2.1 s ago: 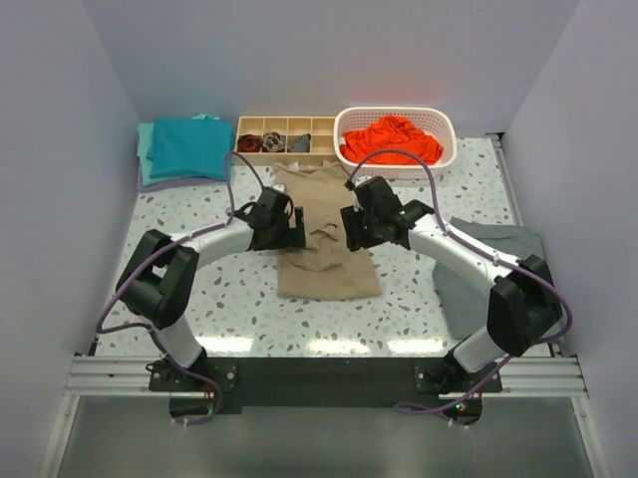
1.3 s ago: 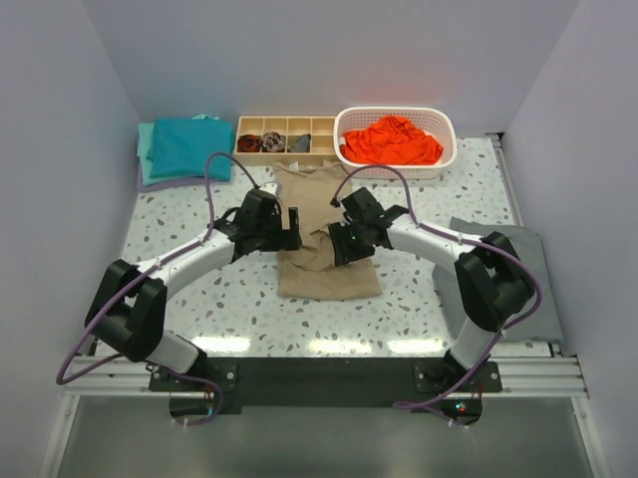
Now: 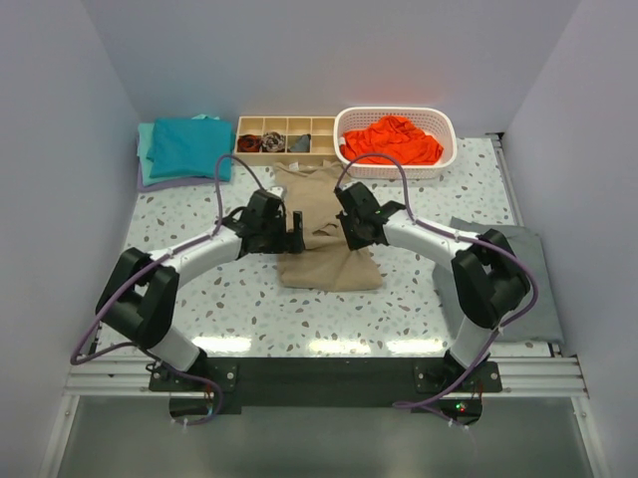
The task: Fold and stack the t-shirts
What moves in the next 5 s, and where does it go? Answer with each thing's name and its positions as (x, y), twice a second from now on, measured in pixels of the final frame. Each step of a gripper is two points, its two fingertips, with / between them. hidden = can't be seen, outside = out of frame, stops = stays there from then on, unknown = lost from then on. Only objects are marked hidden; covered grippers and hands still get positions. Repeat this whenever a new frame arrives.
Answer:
robot's left gripper: (272, 247)/(303, 247) (284, 238)/(299, 237) (292, 238)/(292, 238) (286, 222)/(286, 222) (261, 226)/(282, 222) (279, 234)/(301, 232) (287, 254)/(308, 253) (287, 257)/(308, 256) (287, 260)/(308, 259) stops
robot's right gripper: (354, 243)/(354, 243) (352, 242)/(352, 242) (351, 242)/(352, 242) (354, 247)/(357, 246) (363, 247)/(387, 240) (364, 240)/(376, 240) (352, 242)/(356, 242) (356, 234)/(356, 234) (353, 233)/(364, 233) (357, 238)/(367, 238) (363, 238)/(363, 238)

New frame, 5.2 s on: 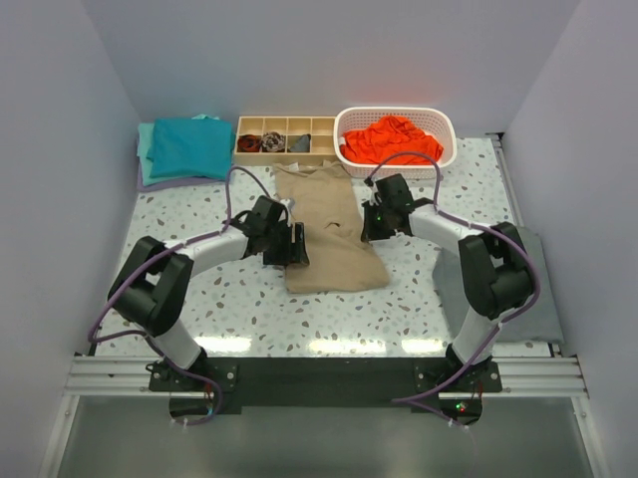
tan t-shirt: (327, 230) (329, 230) (330, 230) (331, 229) (330, 230) (329, 230) (328, 231) (326, 235) (325, 245) (324, 251) (323, 251)
robot's left gripper: (287, 263)/(308, 262) (288, 264)/(308, 263) (288, 264)/(308, 263) (288, 264)/(309, 263) (284, 267)/(305, 266) (279, 285)/(300, 284) (288, 285)/(303, 283) (292, 292)/(292, 292) (280, 310)/(280, 310) (270, 311)/(288, 308) (278, 312)/(282, 311)
robot's right gripper: (363, 238)/(363, 238) (369, 224)/(369, 224) (379, 223)/(379, 223) (383, 213)/(383, 213) (371, 223)/(392, 222) (375, 259)/(398, 259) (372, 268)/(392, 273) (363, 276)/(373, 280) (380, 307)/(383, 308) (377, 304)/(394, 310) (367, 309)/(376, 314)

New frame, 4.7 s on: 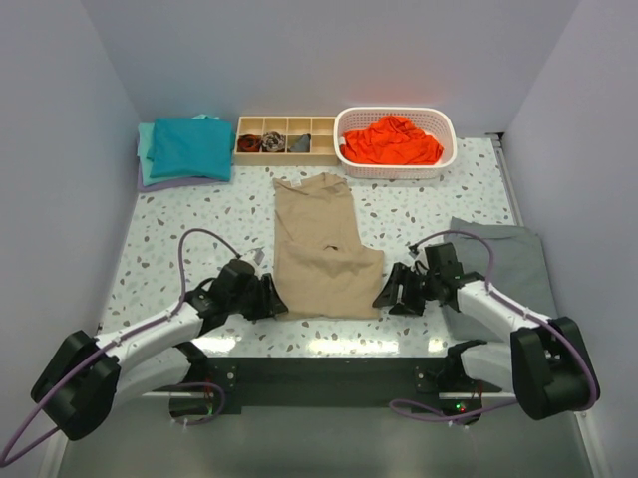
tan t-shirt: (324, 251) (323, 251) (321, 251) (322, 253) (322, 239) (318, 225) (312, 211) (310, 207) (310, 207) (310, 207) (321, 227)
robot's left gripper: (274, 311)/(286, 309) (282, 312)/(282, 311) (276, 310)/(276, 310) (276, 309)/(276, 309) (284, 260)/(284, 260) (280, 211)/(280, 211) (264, 184)/(270, 182) (248, 177)/(276, 170) (280, 180)/(301, 175) (280, 182)/(302, 179) (274, 193)/(297, 190)
robot's right gripper: (373, 304)/(388, 311) (363, 313)/(366, 314) (368, 299)/(368, 299) (374, 301)/(374, 301) (357, 244)/(357, 244) (348, 197)/(349, 197) (340, 177)/(350, 180) (342, 178)/(358, 181) (309, 195)/(323, 196) (315, 204)/(329, 204) (328, 238)/(343, 236)

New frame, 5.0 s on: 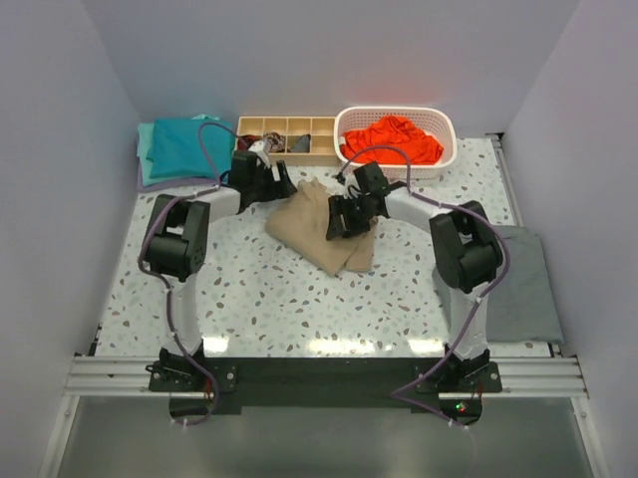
tan t-shirt: (321, 227) (335, 241) (343, 248) (350, 252) (348, 253) (336, 251) (332, 252) stops
robot's left gripper: (274, 193)/(297, 190) (286, 218)/(311, 219) (287, 236)/(312, 237) (300, 255)/(325, 258) (302, 258)/(326, 262) (299, 273)/(323, 276) (278, 289)/(305, 290) (287, 262)/(316, 263) (300, 267)/(327, 269) stops
robot's right gripper: (328, 238)/(343, 236) (355, 241)/(376, 238) (370, 282)/(395, 286) (362, 284)/(384, 290) (364, 285)/(365, 285) (354, 278)/(354, 278) (367, 267)/(381, 270) (376, 260)/(393, 261) (366, 260)/(379, 261) (358, 263)/(366, 265) (351, 262)/(353, 263)

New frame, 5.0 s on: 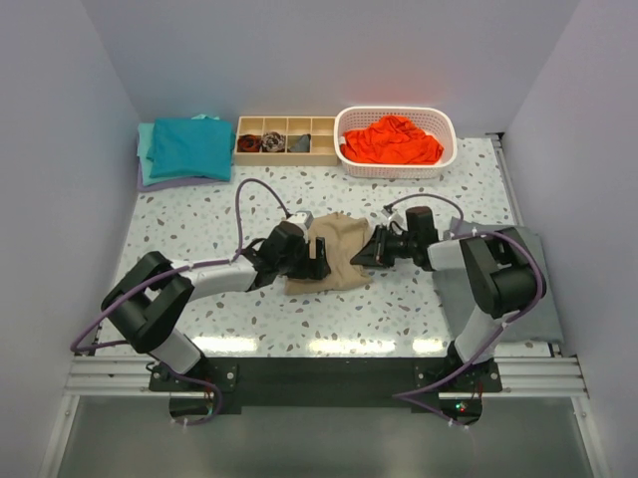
robot's left gripper: (303, 268)/(329, 270) (305, 267)/(331, 270) (309, 265)/(335, 268) (311, 264)/(336, 267) (306, 263)/(332, 266) (278, 241)/(308, 242) (284, 235)/(311, 235) (266, 223)/(294, 222) (246, 222)/(276, 219) (273, 226)/(302, 226) (283, 232)/(311, 231)
robot's right gripper: (351, 261)/(352, 262) (360, 249)/(360, 251) (362, 236)/(362, 237) (372, 249)/(375, 251) (384, 247)/(404, 251) (362, 233)/(380, 235) (349, 240)/(366, 242) (350, 243)/(368, 245) (354, 223)/(373, 223) (347, 248)/(365, 247) (349, 272)/(367, 272)

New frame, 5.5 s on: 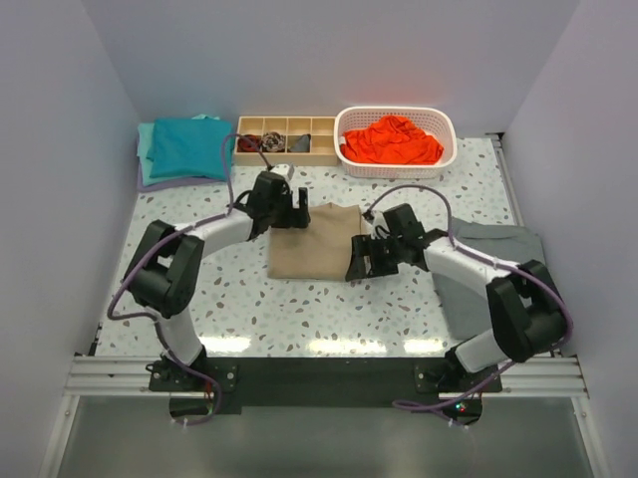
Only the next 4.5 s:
tan t-shirt: (317, 242) (317, 242) (317, 242) (317, 242) (317, 242) (317, 242) (328, 241) (315, 214) (276, 166) (249, 133)
robot's left gripper: (280, 217)/(308, 218) (254, 210)/(286, 209) (230, 231)/(264, 228) (229, 238)/(262, 234) (230, 242)/(263, 238) (245, 258)/(276, 255) (279, 248)/(301, 247) (318, 237)/(318, 237) (297, 164)/(298, 164) (201, 102)/(201, 102)
robot's right gripper: (346, 278)/(366, 275) (354, 242)/(378, 236) (357, 235)/(381, 229) (365, 232)/(390, 228) (367, 229)/(392, 226) (366, 231)/(391, 227) (365, 234)/(390, 231) stops

